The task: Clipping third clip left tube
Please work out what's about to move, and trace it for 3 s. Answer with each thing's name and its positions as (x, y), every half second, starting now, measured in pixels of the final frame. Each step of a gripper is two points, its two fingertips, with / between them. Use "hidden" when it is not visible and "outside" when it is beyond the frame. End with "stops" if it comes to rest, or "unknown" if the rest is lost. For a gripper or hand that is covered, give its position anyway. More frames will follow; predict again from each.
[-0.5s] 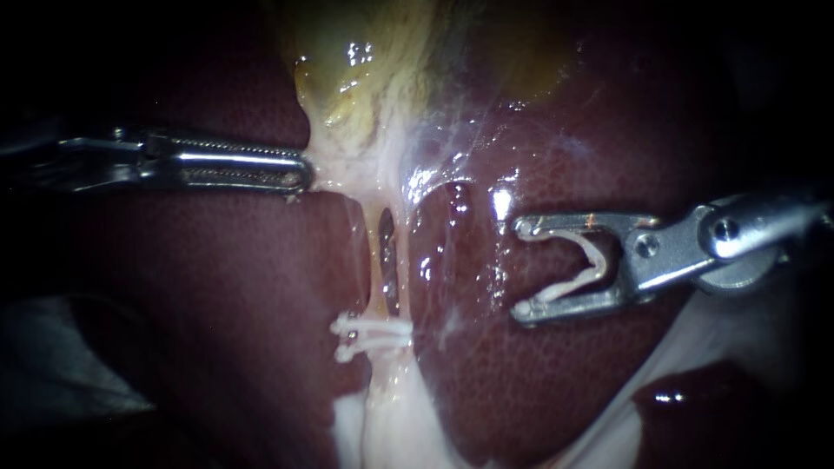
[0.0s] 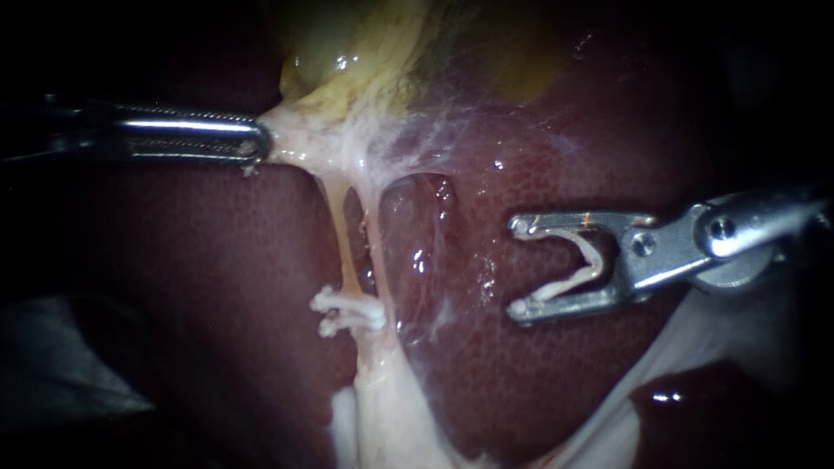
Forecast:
white surgical clip: (564, 266) (462, 267) (405, 268) (388, 262) (363, 262) (349, 262) (340, 262)
right gripper: (512, 225)/(508, 310) (416, 228)/(407, 310) (364, 234)/(354, 308) (348, 230)/(342, 299) (318, 230)/(314, 296) (297, 236)/(296, 293) (284, 240)/(285, 292)

